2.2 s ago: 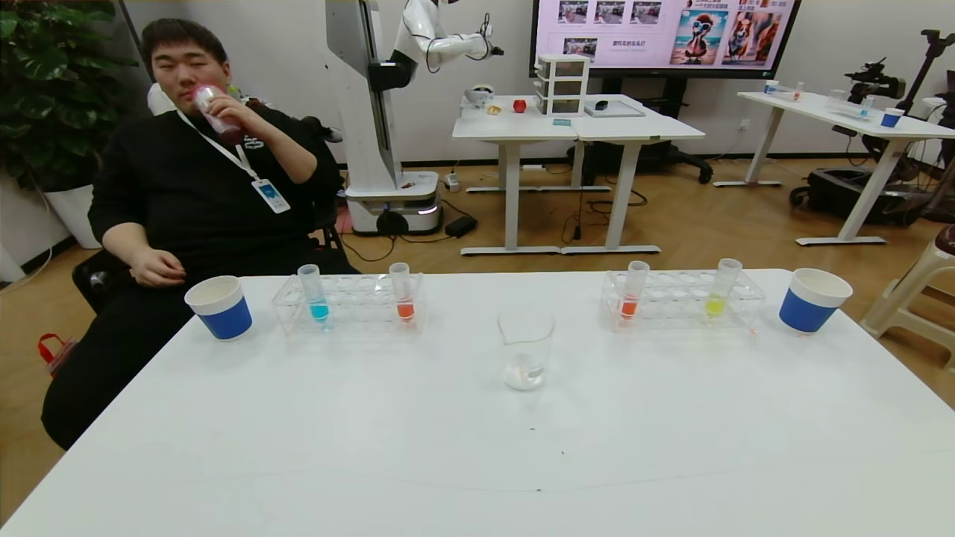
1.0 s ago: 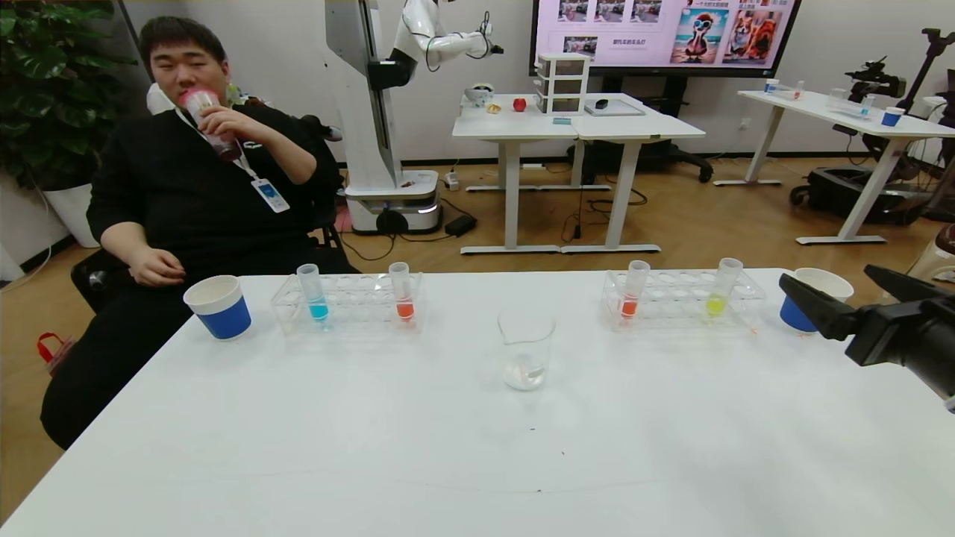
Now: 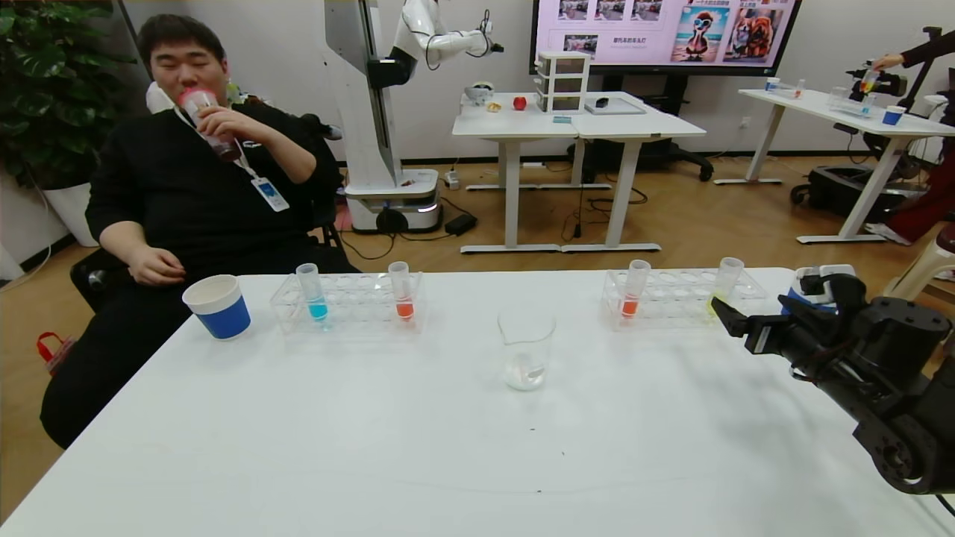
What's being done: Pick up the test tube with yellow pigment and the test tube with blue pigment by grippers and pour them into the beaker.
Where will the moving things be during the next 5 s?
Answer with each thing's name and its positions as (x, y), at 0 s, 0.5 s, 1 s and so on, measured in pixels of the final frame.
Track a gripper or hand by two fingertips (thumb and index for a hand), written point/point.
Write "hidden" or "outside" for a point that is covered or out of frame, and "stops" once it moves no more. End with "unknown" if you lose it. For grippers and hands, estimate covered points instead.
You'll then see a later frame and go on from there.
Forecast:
test tube with yellow pigment: (722, 289) (723, 289) (723, 288) (724, 287) (727, 280) (728, 251) (730, 222) (647, 198) (579, 204) (556, 217) (552, 229)
clear drink cup with red lid: (209, 121) (214, 114) (220, 107) (223, 100) (221, 92) (219, 108) (218, 124) (213, 129) (224, 117) (215, 133) (215, 135)
right gripper: (712, 298)/(779, 297) (711, 286)/(768, 286) (711, 273)/(758, 276) (711, 261)/(749, 265) (713, 251)/(748, 257) (714, 222)/(751, 226) (715, 192)/(754, 195) (628, 172)/(668, 168) (557, 189)/(589, 175) (532, 217)/(547, 189) (526, 237)/(537, 207)
hand on the right: (219, 107)/(197, 113) (229, 99)/(206, 112) (239, 91)/(215, 110) (244, 84)/(220, 107) (233, 81)/(210, 97) (239, 90)/(216, 113) (245, 100)/(221, 128) (229, 115)/(203, 125) (243, 101)/(213, 116) (230, 115)/(201, 122) (229, 117)/(201, 125)

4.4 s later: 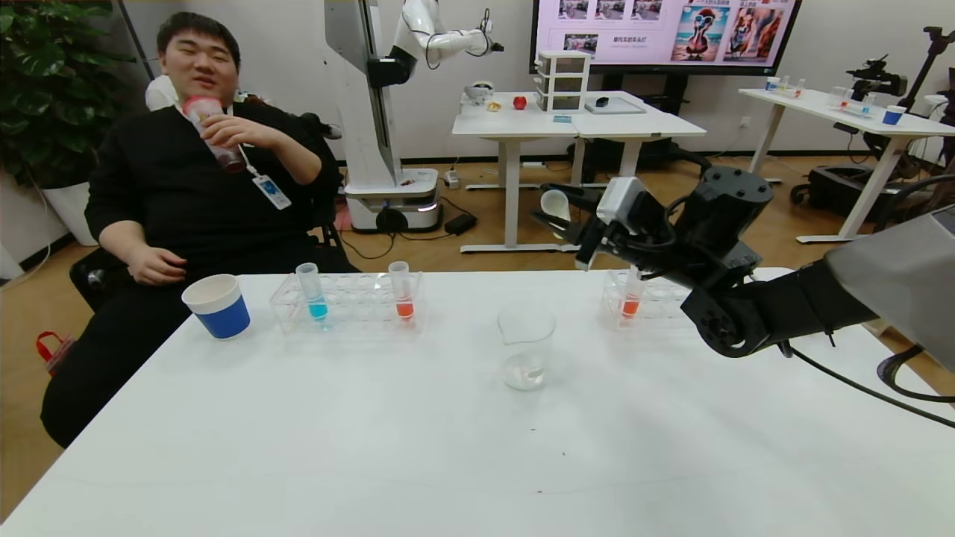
test tube with yellow pigment: (557, 215) (553, 227) (548, 243) (542, 266) (544, 262) (542, 262) (539, 264) (536, 265) (541, 257) (548, 240) (565, 214)
right gripper: (533, 213)/(549, 185) (527, 233)/(539, 204) (521, 254)/(529, 226) (515, 279)/(521, 253) (517, 278)/(522, 253) (516, 280)/(519, 256) (513, 284)/(515, 262) (511, 288)/(511, 268) (516, 280)/(515, 260) (522, 259)/(522, 235) (537, 215)/(551, 188)
hand on the left: (185, 261)/(184, 274) (184, 264)/(184, 274) (183, 265)/(184, 274) (182, 265)/(184, 274) (182, 265)/(184, 274) (182, 265)/(184, 274) (182, 265)/(184, 274) (182, 265)/(184, 274) (116, 218)/(103, 219) (85, 200)/(63, 199) (180, 275)/(174, 285)
hand on the right: (230, 115)/(201, 121) (229, 117)/(201, 125) (224, 112)/(202, 126) (214, 98)/(204, 124) (225, 118)/(203, 131) (228, 125)/(203, 135) (228, 128)/(202, 138) (228, 130)/(201, 142) (212, 109)/(205, 131) (219, 99)/(204, 115) (228, 99)/(206, 105)

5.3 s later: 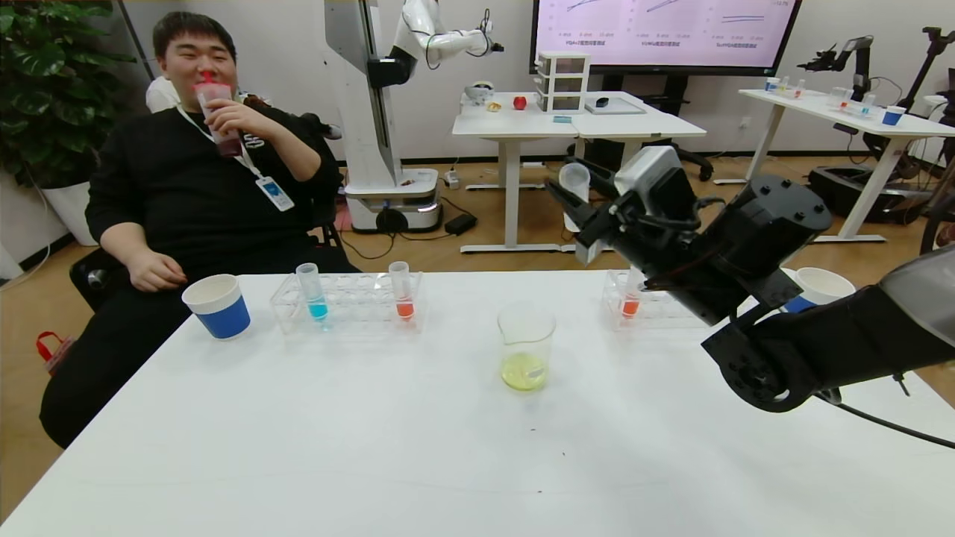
test tube with yellow pigment: (576, 198) (610, 235) (689, 237) (817, 234) (858, 238) (837, 269) (821, 285) (813, 290) (809, 292) stops
clear drink cup with red lid: (219, 118) (222, 114) (222, 115) (221, 113) (222, 112) (222, 112) (220, 126) (218, 134) stops
right gripper: (546, 180)/(577, 160) (590, 207)/(630, 203) (670, 203)/(711, 206) (804, 197)/(847, 203) (843, 202)/(887, 208) (831, 231)/(871, 237) (814, 245)/(857, 249) (774, 233)/(825, 234) (719, 207)/(780, 204) (665, 181)/(734, 175) outside
hand on the right: (230, 100)/(207, 106) (234, 98)/(210, 104) (232, 97)/(206, 100) (230, 97)/(209, 101) (232, 94)/(213, 99) (232, 94)/(212, 100) (231, 108)/(209, 114) stops

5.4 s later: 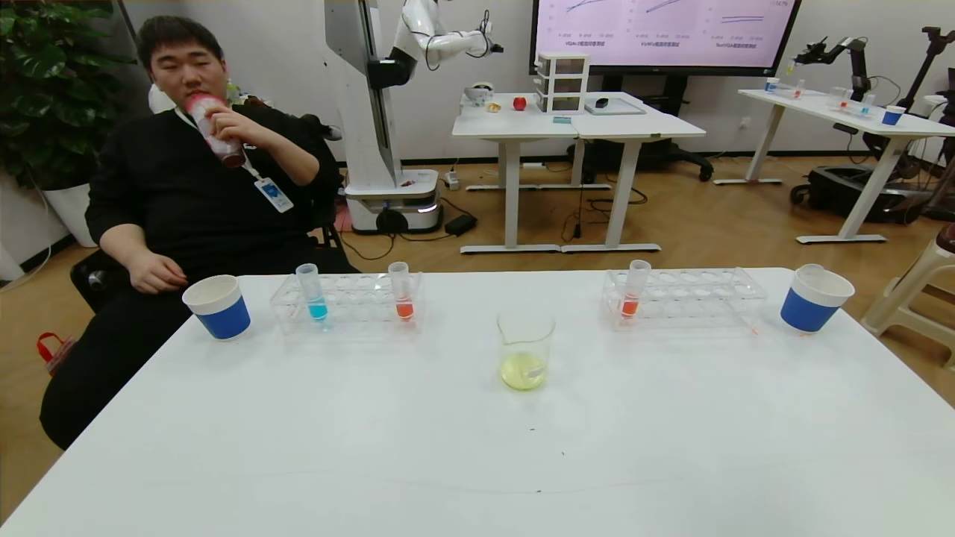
left gripper: outside outside outside outside outside outside outside outside outside (210, 245)/(294, 251) (233, 255)/(312, 258)
hand on the right: (228, 109)/(206, 113) (228, 109)/(205, 111) (227, 115)/(201, 120) (225, 122)/(198, 129) (223, 127)/(196, 138) (212, 128)/(185, 133) (213, 142)/(188, 150) stops

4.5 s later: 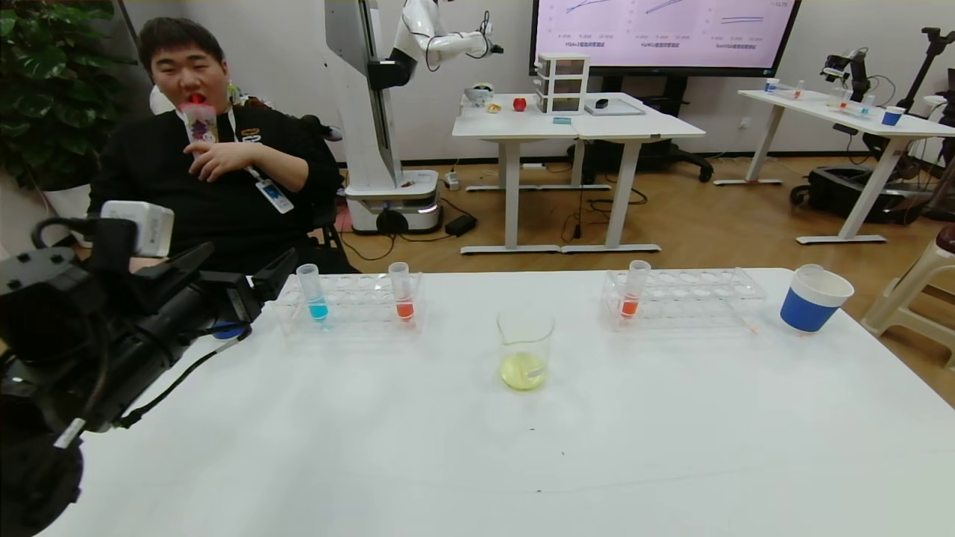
test tube with blue pigment: (313, 295) (313, 295) (313, 295) (313, 295) (313, 295) (311, 294) (309, 276) (308, 257) (367, 249) (442, 244) (493, 242)
left gripper: (210, 245)/(294, 251) (234, 255)/(313, 259) (259, 266)/(332, 267) (275, 273)/(345, 273) (281, 270)/(340, 268) (290, 269)/(323, 267) (290, 249)/(323, 247) (288, 228)/(324, 226) (352, 219)/(388, 224) (432, 214)/(468, 226) (494, 216)/(524, 235)

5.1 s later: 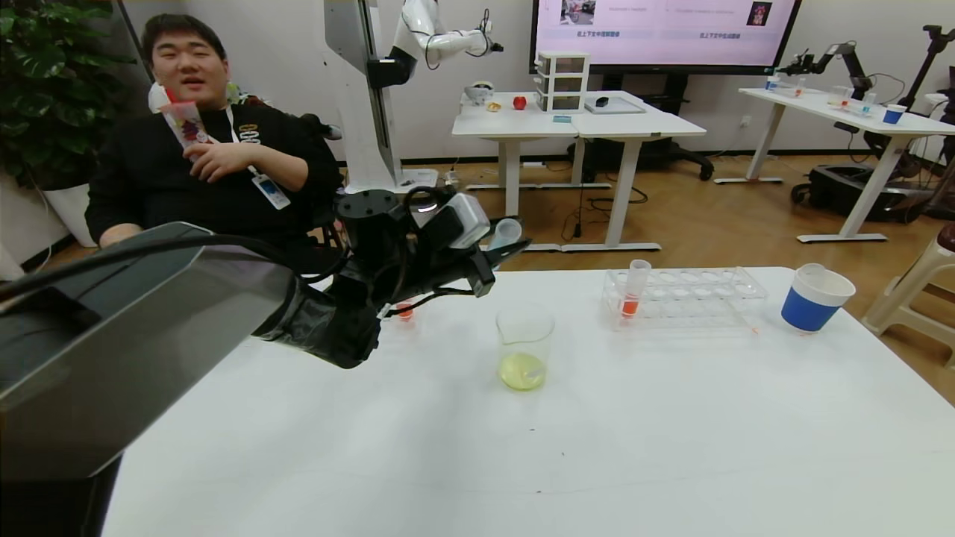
test tube with blue pigment: (497, 243) (505, 256) (507, 264) (509, 264) (510, 264) (512, 264) (513, 262) (512, 264) (496, 243) (480, 224) hidden
clear drink cup with red lid: (191, 136) (191, 137) (194, 139) (191, 125) (189, 112) (187, 101) (196, 102) (232, 57) (214, 85) (199, 112) (204, 127)
left gripper: (503, 219)/(530, 240) (528, 235)/(537, 260) (531, 248)/(536, 274) (534, 252)/(537, 276) (537, 256)/(538, 278) (540, 259)/(539, 279) (543, 259)/(541, 277) (541, 263)/(539, 281) (512, 221)/(521, 244) (481, 181)/(501, 206) (427, 161)/(461, 167)
hand on the right: (207, 137)/(184, 154) (209, 137)/(185, 155) (210, 140)/(187, 158) (211, 133)/(189, 147) (211, 125)/(191, 136) (212, 118)/(192, 126) (218, 119)/(196, 129) (250, 75)/(242, 92) (232, 98)/(217, 109) (216, 120)/(194, 126) (216, 130)/(191, 140)

